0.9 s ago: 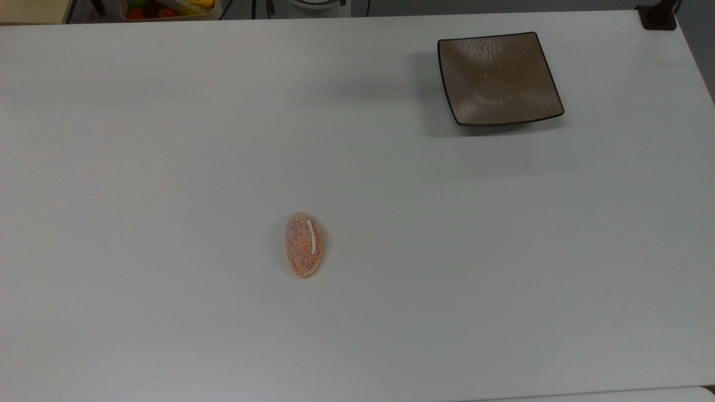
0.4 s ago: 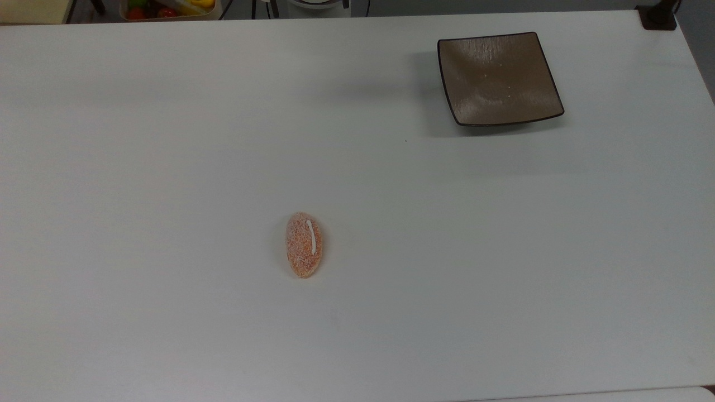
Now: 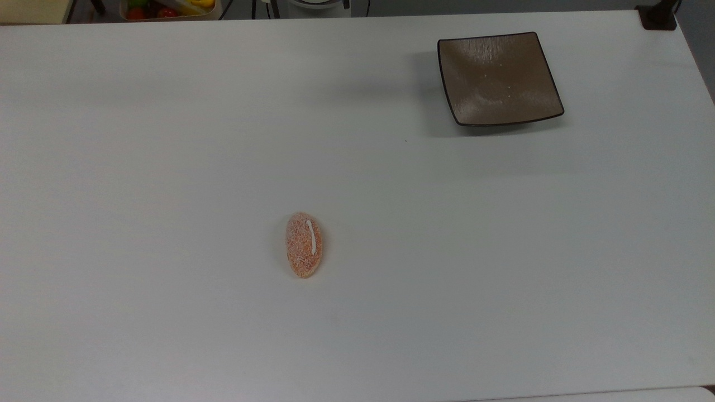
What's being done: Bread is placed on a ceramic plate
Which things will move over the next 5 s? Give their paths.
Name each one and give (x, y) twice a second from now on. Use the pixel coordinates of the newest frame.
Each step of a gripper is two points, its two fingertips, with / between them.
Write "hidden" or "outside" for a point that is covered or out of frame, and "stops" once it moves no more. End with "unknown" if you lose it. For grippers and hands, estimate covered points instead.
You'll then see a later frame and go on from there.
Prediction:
oval bread roll: (304, 245) (304, 245) (304, 245) (304, 245) (304, 245) (304, 245) (306, 245) (305, 228) (300, 155) (298, 52) (346, 10)
black two-finger gripper: (277, 18)/(346, 9) (277, 60)/(349, 51) (271, 150)/(341, 142) (273, 206)/(338, 200) (278, 234)/(337, 228) (281, 244)/(336, 239) (288, 249)/(329, 245) (290, 230)/(320, 228) (286, 153)/(314, 150) (283, 46)/(313, 42) outside

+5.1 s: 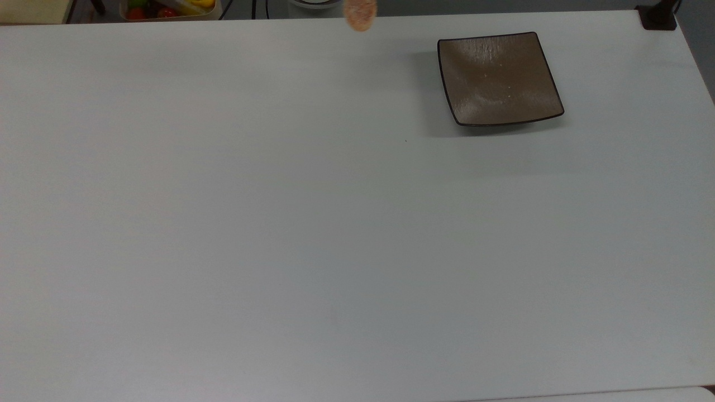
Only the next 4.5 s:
oval bread roll: (360, 1) (449, 3) (495, 44) (503, 76) stops
black two-finger gripper: outside outside (479, 42)/(507, 35) (488, 76)/(517, 68) (485, 82)/(521, 73) (475, 72)/(527, 63) (456, 32)/(515, 28) outside outside outside

